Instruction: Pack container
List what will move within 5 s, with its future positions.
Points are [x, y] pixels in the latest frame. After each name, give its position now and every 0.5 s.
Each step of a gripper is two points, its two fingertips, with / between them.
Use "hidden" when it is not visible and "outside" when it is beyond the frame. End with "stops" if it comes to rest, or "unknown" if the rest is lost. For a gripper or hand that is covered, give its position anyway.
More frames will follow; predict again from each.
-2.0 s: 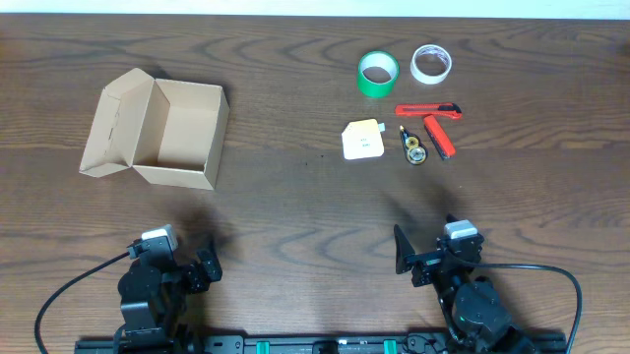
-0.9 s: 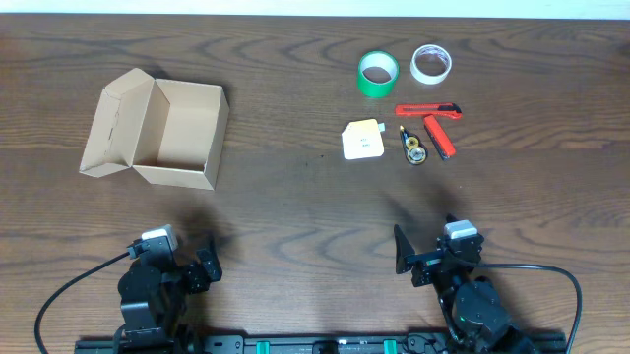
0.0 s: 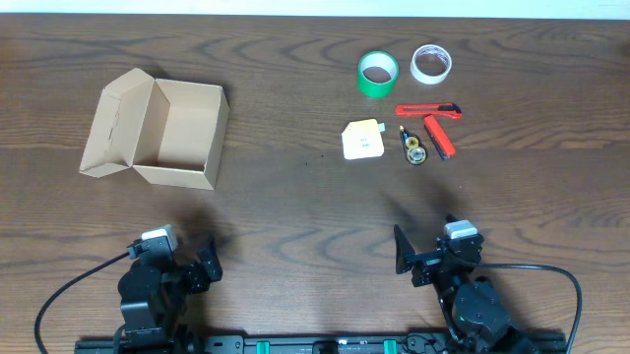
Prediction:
open cardboard box: [156, 130] [156, 130] [156, 130] [156, 130] [156, 127] [212, 122] [268, 117] [282, 124] [287, 132] [292, 133] [293, 133]
robot's left gripper: [166, 245]/[211, 237] [177, 227]/[221, 225] [152, 151]/[203, 150] [185, 117]/[229, 130] [219, 131]/[220, 131] [269, 140]/[269, 141] [298, 158]/[298, 158] [291, 169]/[291, 169] [288, 184]/[288, 185] [291, 179]/[291, 179] [293, 179]/[293, 180]

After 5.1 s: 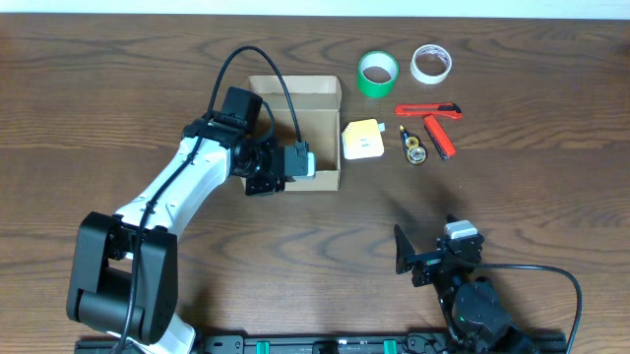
robot's left gripper: [293, 177]/[293, 178] [297, 156]/[299, 198] [284, 141]/[304, 185] [228, 181]/[268, 216] stops
robot's right gripper: [398, 227]/[446, 216] [398, 227]/[446, 216] [398, 227]/[446, 216] [398, 227]/[446, 216] [398, 227]/[446, 216] [380, 240]/[422, 223] [379, 221]/[424, 205] [359, 150]/[405, 129] [358, 75]/[401, 61] [381, 68]/[411, 62] [385, 68]/[400, 65]

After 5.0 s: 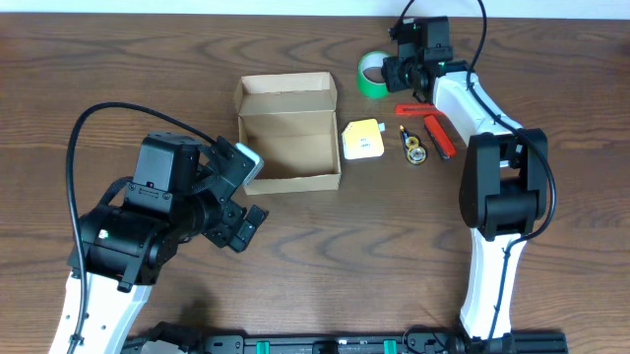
green tape roll: [377, 74] [377, 75] [374, 79] [369, 64] [342, 80] [301, 121] [267, 154] [267, 156] stops
robot's left gripper: [223, 181]/[264, 214] [223, 181]/[264, 214] [223, 181]/[264, 214] [223, 181]/[264, 214] [217, 183]/[259, 216] [201, 189]/[248, 226] stops
robot's right gripper: [385, 68]/[400, 65] [385, 70]/[397, 68] [391, 68]/[392, 68] [403, 36]/[403, 36] [332, 77]/[332, 77] [289, 123]/[289, 123] [283, 138]/[283, 138] [280, 135]/[280, 135] [271, 144]/[288, 137] [272, 135]/[292, 126] [376, 53]/[407, 46]

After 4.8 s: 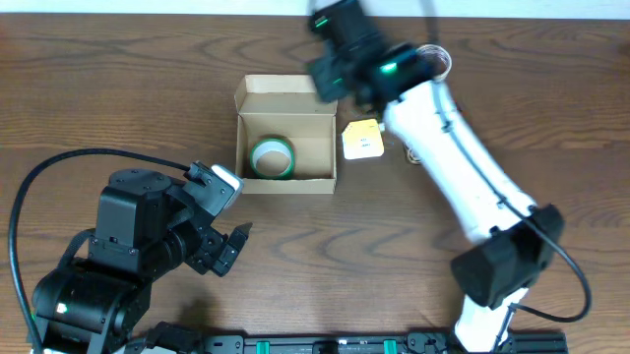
white tape roll: [430, 64] [430, 64] hidden hidden hidden hidden [413, 65] [323, 98] [287, 142] [275, 158] [271, 160]
robot's right gripper: [321, 71]/[349, 61] [411, 46]/[441, 40] [408, 57]/[438, 50] [408, 60]/[434, 53] [412, 66]/[425, 63] [418, 65]/[418, 65] [407, 36]/[407, 36] [301, 103]/[301, 103] [266, 154]/[266, 154] [256, 170]/[256, 170] [251, 170]/[255, 167]

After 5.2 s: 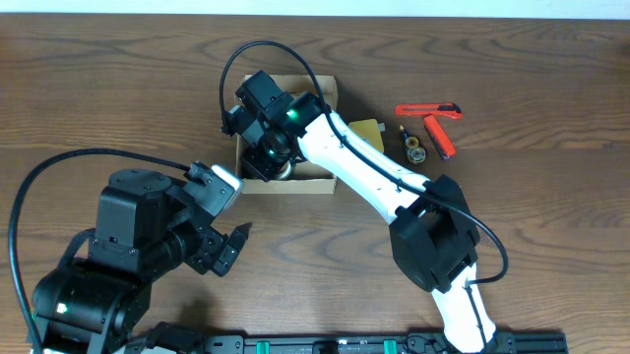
yellow sticky note pack: [362, 140] [362, 140] [362, 140] [362, 140] [362, 140] [362, 140] [363, 140] [366, 140] [370, 140] [371, 140] [371, 120]
robot's right gripper: [248, 173]/[257, 164] [247, 167]/[261, 153] [348, 87]/[383, 72] [405, 83]/[452, 69] [393, 121]/[432, 106] [356, 130]/[390, 112] [344, 138]/[379, 121] [349, 142]/[385, 125] [351, 144]/[389, 131] [354, 141]/[386, 133] [353, 122]/[385, 114]

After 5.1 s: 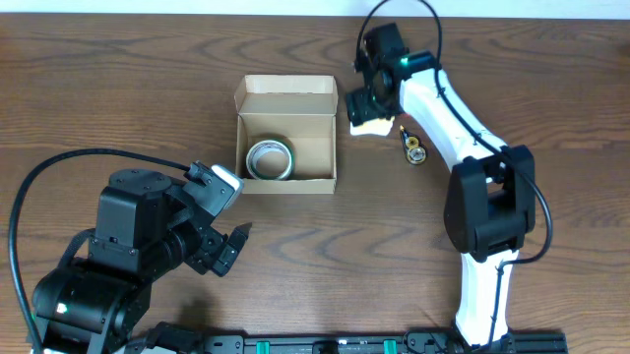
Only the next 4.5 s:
yellow sticky note pack: [371, 116] [359, 91] [299, 131] [273, 150] [269, 155] stops
robot's right gripper: [353, 112]/[386, 104] [331, 91]/[367, 80] [265, 139]/[299, 122] [246, 156]/[280, 138] [249, 156]/[285, 143] [240, 157]/[282, 143] [246, 152]/[291, 138] [349, 75]/[396, 56] [413, 88]/[453, 75] [428, 117]/[458, 109]

